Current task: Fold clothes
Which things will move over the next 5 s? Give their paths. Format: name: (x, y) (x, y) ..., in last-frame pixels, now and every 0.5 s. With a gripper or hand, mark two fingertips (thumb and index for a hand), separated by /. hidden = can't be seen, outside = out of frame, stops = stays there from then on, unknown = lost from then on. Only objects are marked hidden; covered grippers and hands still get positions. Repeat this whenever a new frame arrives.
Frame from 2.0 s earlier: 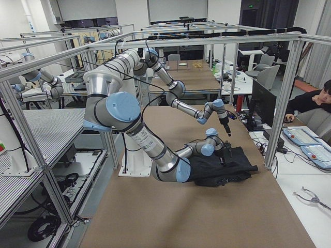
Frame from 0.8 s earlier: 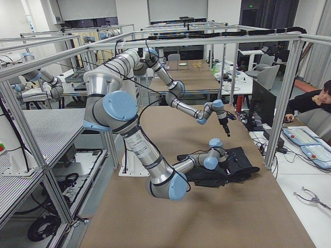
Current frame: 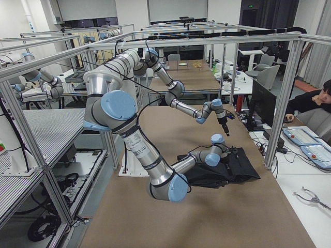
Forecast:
left gripper: (228, 136)/(229, 135) (210, 140)/(211, 137) (191, 143)/(192, 140) (181, 149)/(184, 146) (181, 153)/(185, 150) (182, 154)/(186, 152) stops
right gripper: (230, 176)/(232, 173) (217, 175)/(219, 172) (204, 173)/(207, 170) (200, 173)/(202, 169) (200, 173)/(202, 169) (200, 173)/(202, 169) (199, 173)/(202, 170) (196, 176)/(199, 173) (189, 183)/(192, 179) (187, 185)/(189, 182) (187, 185)/(189, 183)
human hand: (292, 120)/(288, 121) (292, 120)/(288, 121) (293, 120)/(288, 120) (293, 120)/(288, 120) (293, 119)/(288, 120) (293, 119)/(289, 119) (294, 118)/(288, 119) (293, 116)/(287, 116) (291, 115)/(286, 115) (290, 115)/(285, 115) (288, 113)/(285, 113)

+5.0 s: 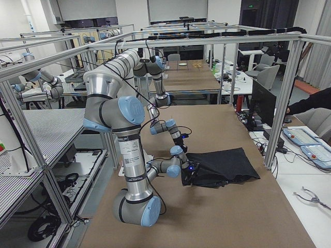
black shirt: (220, 167) (219, 167) (208, 166) (198, 166) (197, 165) (201, 166) (204, 166) (205, 167) stops
left gripper: (185, 153)/(186, 152) (184, 153)/(185, 152) (178, 146)/(179, 145) (171, 138)/(172, 137) (178, 137)/(180, 136) (191, 139)/(192, 138) (201, 140)/(203, 139) (209, 142)/(213, 140) (214, 143)/(219, 142) (212, 141)/(217, 142) (210, 139)/(216, 142)
right gripper: (187, 184)/(189, 183) (185, 183)/(187, 181) (175, 176)/(177, 174) (165, 168)/(167, 167) (172, 166)/(174, 165) (184, 166)/(186, 164) (195, 165)/(197, 163) (201, 164)/(203, 162) (205, 163)/(207, 162) (202, 166)/(206, 165) (200, 169)/(204, 168)

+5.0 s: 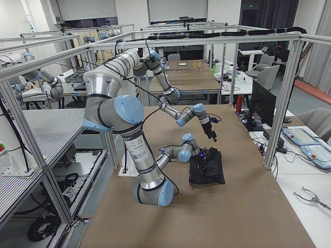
black shirt: (206, 167) (207, 168) (208, 168) (208, 168) (209, 167) (214, 165) (218, 162) stops
metal reacher claw: (313, 199) (313, 199) (313, 199) (313, 199) (313, 199) (313, 199) (313, 199) (313, 199) (318, 203) (322, 207) (301, 197)
left gripper: (210, 139)/(216, 142) (209, 141)/(215, 143) (208, 143)/(213, 144) (207, 148)/(211, 148) (208, 153)/(210, 152) (218, 149)/(220, 149) (228, 146)/(230, 145) (226, 139)/(230, 141) (217, 120)/(221, 120) (209, 100)/(210, 98) (203, 93)/(206, 90)
right gripper: (200, 169)/(204, 168) (213, 167)/(218, 168) (226, 165)/(233, 167) (230, 165)/(236, 167) (228, 165)/(234, 167) (228, 165)/(232, 167) (228, 165)/(231, 167) (224, 168)/(228, 170) (234, 199)/(243, 204) (245, 231)/(258, 239) (242, 243)/(256, 246)

